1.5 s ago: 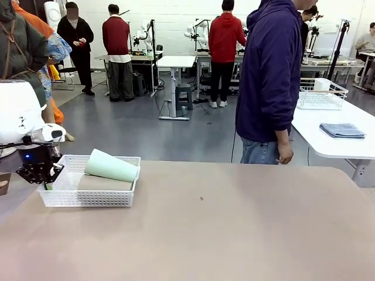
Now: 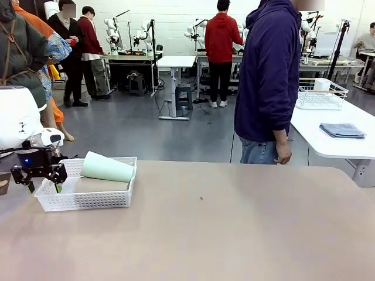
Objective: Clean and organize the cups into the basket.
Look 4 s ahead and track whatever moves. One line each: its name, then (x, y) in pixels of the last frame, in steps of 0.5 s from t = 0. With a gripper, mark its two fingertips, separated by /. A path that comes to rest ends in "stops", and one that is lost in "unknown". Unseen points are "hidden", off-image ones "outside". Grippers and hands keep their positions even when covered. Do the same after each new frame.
robot's left gripper: (57, 192)/(34, 192) (61, 186)/(33, 187) (66, 178)/(30, 182) (63, 172)/(26, 176) (64, 173)/(27, 177) (28, 151)/outside outside outside outside

